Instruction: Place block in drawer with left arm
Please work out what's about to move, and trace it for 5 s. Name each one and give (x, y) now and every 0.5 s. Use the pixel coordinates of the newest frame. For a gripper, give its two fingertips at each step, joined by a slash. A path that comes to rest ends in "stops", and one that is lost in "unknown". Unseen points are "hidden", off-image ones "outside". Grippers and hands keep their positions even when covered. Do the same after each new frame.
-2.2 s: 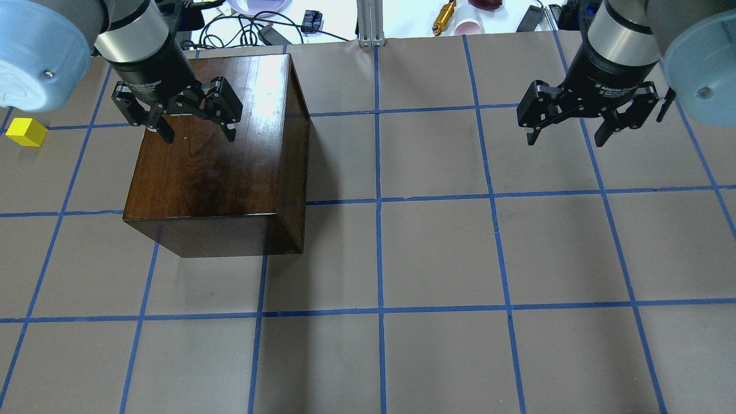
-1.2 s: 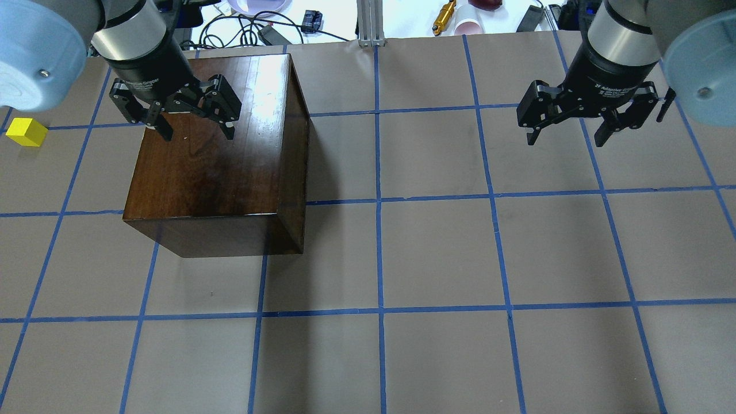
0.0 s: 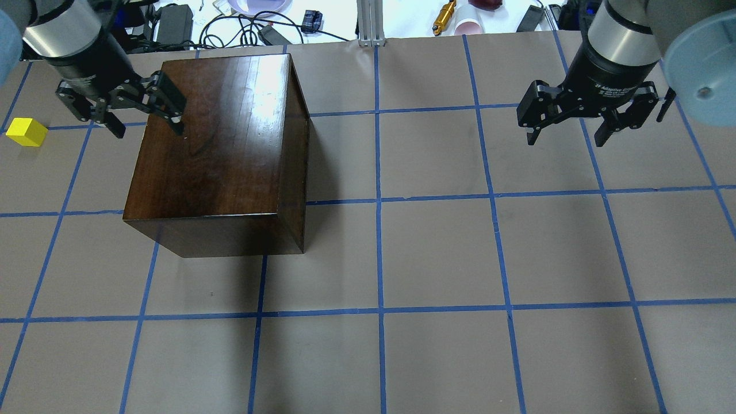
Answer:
robot's left gripper: (127, 134)/(181, 130) (62, 137)/(111, 135) (51, 145)/(94, 143) (78, 154)/(113, 151) (97, 155)/(128, 153) (107, 154)/(136, 151) (114, 154)/(143, 149) (117, 157)/(146, 150) (120, 160)/(148, 153) (121, 162)/(149, 154) (111, 162)/(141, 156)

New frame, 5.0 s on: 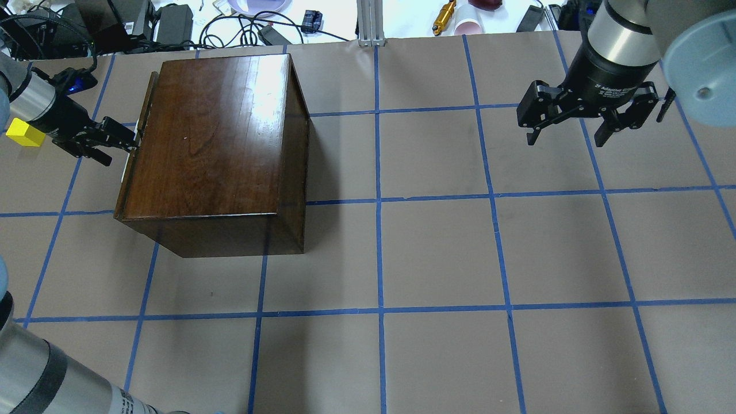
wooden drawer with metal handle: (156, 151) (149, 152) (143, 153) (141, 153) (140, 153) (138, 153) (134, 154) (131, 154) stops
robot's left gripper: (113, 162)/(143, 156) (102, 162)/(134, 157) (94, 162)/(128, 158) (90, 161)/(124, 158) (89, 161)/(123, 158) (85, 162)/(120, 159) (79, 164)/(115, 163) (74, 160)/(111, 159) (70, 156)/(107, 155) stops

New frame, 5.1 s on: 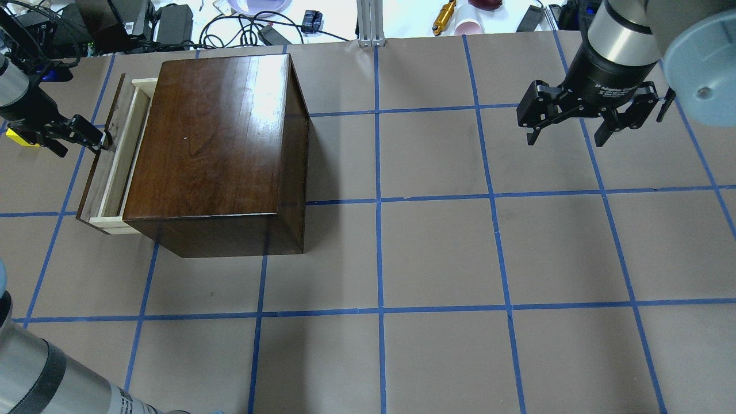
robot's left gripper: (66, 154)/(103, 155) (66, 154)/(102, 156) (59, 157)/(96, 159) (53, 157)/(90, 159) (51, 155)/(88, 157) (48, 153)/(86, 155) (37, 148)/(76, 150) outside/(37, 139) outside/(26, 137) outside/(28, 139) outside/(13, 136)

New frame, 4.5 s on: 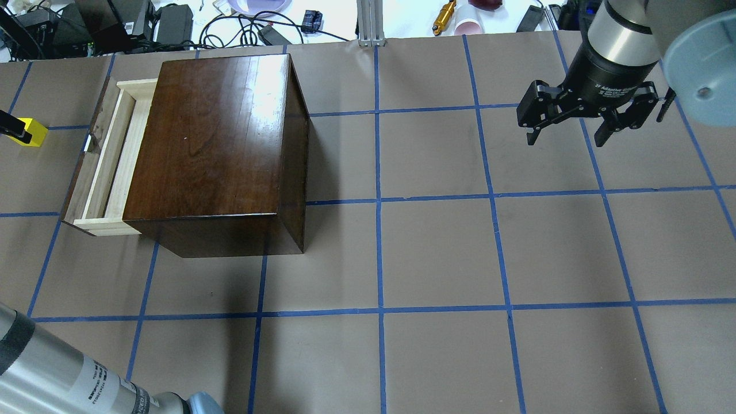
yellow block: (26, 132) (26, 132) (26, 132) (26, 132) (27, 131) (24, 128) (14, 118) (8, 100) (12, 86) (47, 93) (88, 112)
robot's left gripper: outside/(27, 139) outside/(12, 135) outside/(16, 132) outside/(26, 132) (4, 125)/(36, 136) (15, 130)/(33, 136) outside/(15, 126) outside/(1, 110) outside/(16, 89) (37, 99)/(63, 95) (79, 119)/(104, 114)

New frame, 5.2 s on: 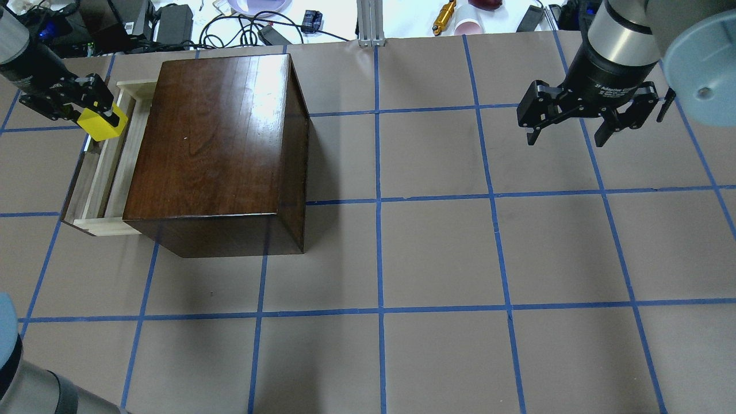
yellow block: (102, 121) (115, 135) (122, 143) (128, 149) stops
robot's left gripper: (92, 127)/(116, 123) (106, 143)/(129, 138) (112, 147)/(134, 142) (103, 147)/(139, 139) (91, 140)/(132, 132) (58, 125)/(105, 118) (89, 109)/(142, 101) (146, 113)/(200, 108) (177, 139)/(231, 138) (176, 150)/(231, 149) (176, 152)/(231, 150)

